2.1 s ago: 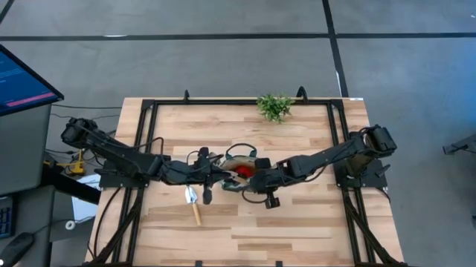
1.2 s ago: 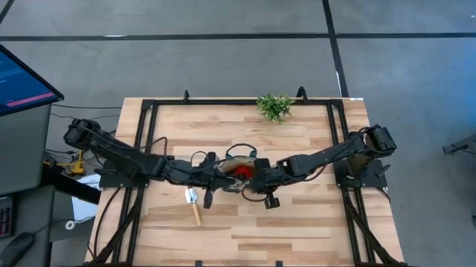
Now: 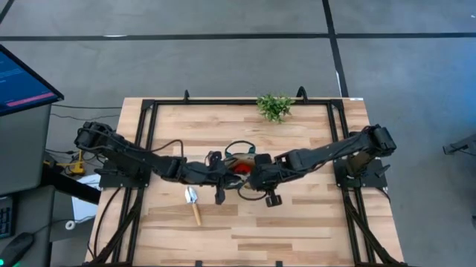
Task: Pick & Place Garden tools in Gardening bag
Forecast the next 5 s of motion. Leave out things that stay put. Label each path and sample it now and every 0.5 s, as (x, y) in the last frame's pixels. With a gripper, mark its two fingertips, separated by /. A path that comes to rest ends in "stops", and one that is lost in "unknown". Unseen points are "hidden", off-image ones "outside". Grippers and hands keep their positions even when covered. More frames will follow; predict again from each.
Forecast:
narrow garden trowel: (245, 180) (246, 178) (248, 177) (249, 176) (249, 176) (250, 176) (250, 177) (250, 177) (250, 177) (251, 176) (251, 170)
robot's left gripper: (241, 177)/(241, 177) (240, 175)/(240, 175) (243, 175)/(243, 176) (243, 173)/(244, 177) (244, 168)/(244, 178) (222, 146)/(223, 149) (211, 132)/(211, 132) (210, 132)/(210, 132) (212, 141)/(212, 141) (218, 154)/(218, 154) (223, 166)/(223, 166)
robot's right gripper: (257, 186)/(257, 186) (258, 181)/(258, 181) (260, 183)/(260, 183) (261, 184)/(261, 184) (261, 184)/(261, 184) (260, 195)/(260, 195) (261, 194)/(261, 194) (260, 196)/(260, 196) (254, 185)/(254, 185) (259, 183)/(259, 183) (260, 175)/(260, 175)

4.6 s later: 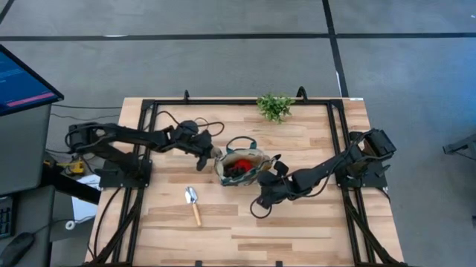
narrow garden trowel: (251, 176) (251, 169) (251, 162) (255, 166) (256, 168) (256, 168) (256, 168) (255, 160) (250, 151) stops
robot's left gripper: (221, 156)/(221, 156) (223, 169)/(223, 169) (223, 183)/(223, 183) (224, 177)/(224, 177) (213, 167)/(213, 167) (213, 149)/(213, 149) (219, 162)/(219, 162) (229, 177)/(229, 177) (231, 178)/(231, 178) (231, 178)/(231, 178) (217, 159)/(217, 159)
robot's right gripper: (260, 182)/(260, 182) (260, 172)/(260, 172) (257, 158)/(257, 158) (264, 158)/(264, 158) (261, 179)/(261, 179) (251, 195)/(251, 195) (251, 183)/(251, 183) (253, 174)/(253, 174) (254, 160)/(254, 160) (265, 155)/(265, 155) (266, 169)/(266, 169)

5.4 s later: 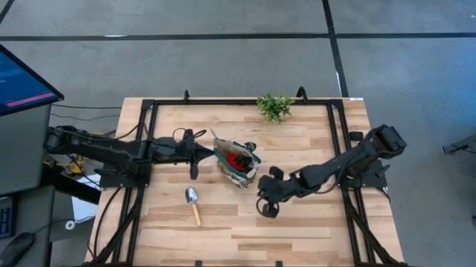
narrow garden trowel: (249, 148) (249, 148) (249, 148) (247, 144) (244, 140) (241, 136) (238, 133) stops
robot's left gripper: (214, 152)/(214, 152) (208, 147)/(208, 147) (214, 146)/(214, 146) (218, 143)/(218, 143) (218, 153)/(218, 153) (218, 163)/(218, 164) (220, 161)/(220, 161) (207, 155)/(207, 155) (194, 187)/(194, 187) (193, 204)/(193, 204) (191, 203)/(191, 203)
robot's right gripper: (258, 195)/(258, 195) (249, 195)/(249, 195) (244, 194)/(244, 194) (239, 198)/(239, 198) (245, 184)/(245, 184) (254, 171)/(254, 171) (255, 175)/(255, 175) (265, 176)/(265, 176) (280, 173)/(280, 173) (274, 176)/(274, 176) (273, 173)/(273, 173)

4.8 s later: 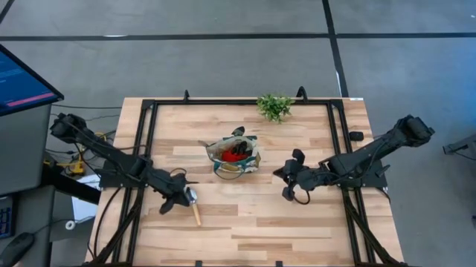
trowel with wooden handle: (193, 205) (193, 205) (193, 205) (193, 205) (193, 205) (193, 205) (195, 203) (198, 198) (201, 193) (206, 179) (210, 176)
robot's left gripper: (189, 206)/(189, 206) (194, 204)/(194, 204) (202, 213)/(202, 213) (197, 215)/(197, 216) (195, 208)/(193, 211) (195, 204)/(190, 211) (197, 205)/(192, 211) (199, 209)/(196, 213) (200, 208)/(199, 210) (213, 185)/(212, 187) (219, 180)/(218, 182)
robot's right gripper: (273, 173)/(273, 173) (273, 173)/(273, 173) (273, 171)/(273, 171) (273, 171)/(273, 171) (273, 171)/(273, 171) (273, 171)/(273, 171) (273, 172)/(273, 172) (273, 172)/(273, 172) (272, 172)/(272, 172) (269, 176)/(269, 176) (252, 184)/(252, 184)

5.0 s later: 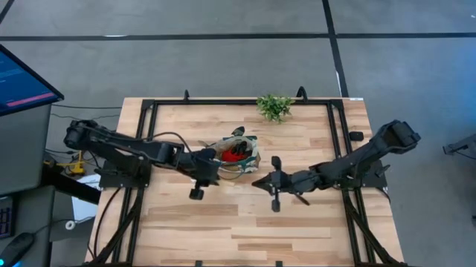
trowel with wooden handle: (210, 176) (213, 176) (213, 176) (213, 177) (213, 177) (216, 176) (216, 176) (215, 176) (213, 177) (220, 174) (231, 173)
robot's left gripper: (219, 180)/(218, 182) (219, 180)/(218, 182) (219, 180)/(218, 182) (219, 180)/(219, 182) (220, 178)/(220, 181) (222, 178)/(221, 181) (222, 178)/(222, 181) (222, 177)/(221, 181) (212, 160)/(211, 165) (203, 149)/(203, 150) (203, 160)/(203, 161)
robot's right gripper: (252, 184)/(252, 184) (235, 188)/(236, 178) (231, 187)/(232, 177) (231, 185)/(231, 181) (231, 185)/(232, 182) (231, 189)/(232, 178) (231, 186)/(232, 181) (231, 185)/(231, 181) (232, 183)/(232, 180) (237, 180)/(238, 177) (244, 178)/(245, 175)

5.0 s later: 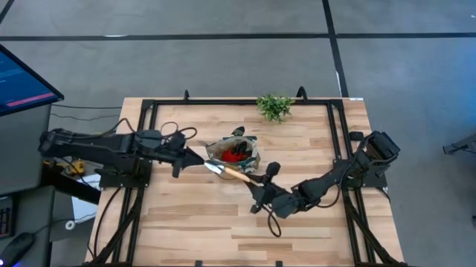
trowel with wooden handle: (231, 173) (232, 177) (232, 179) (232, 179) (232, 178) (233, 178) (227, 175) (223, 168) (220, 160) (215, 158) (213, 160)
robot's left gripper: (203, 160)/(203, 161) (208, 164)/(208, 168) (206, 158)/(206, 162) (212, 165)/(212, 169) (212, 170)/(212, 174) (212, 171)/(212, 172) (212, 171)/(212, 171) (205, 165)/(205, 165) (202, 152)/(202, 152) (204, 157)/(204, 157) (207, 159)/(207, 159)
robot's right gripper: (244, 178)/(245, 175) (245, 182)/(246, 179) (247, 185)/(248, 181) (246, 184)/(247, 181) (247, 182)/(248, 179) (247, 182)/(248, 179) (246, 185)/(249, 178) (254, 186)/(259, 174) (269, 183)/(269, 182) (272, 180)/(272, 180) (272, 180)/(272, 180)

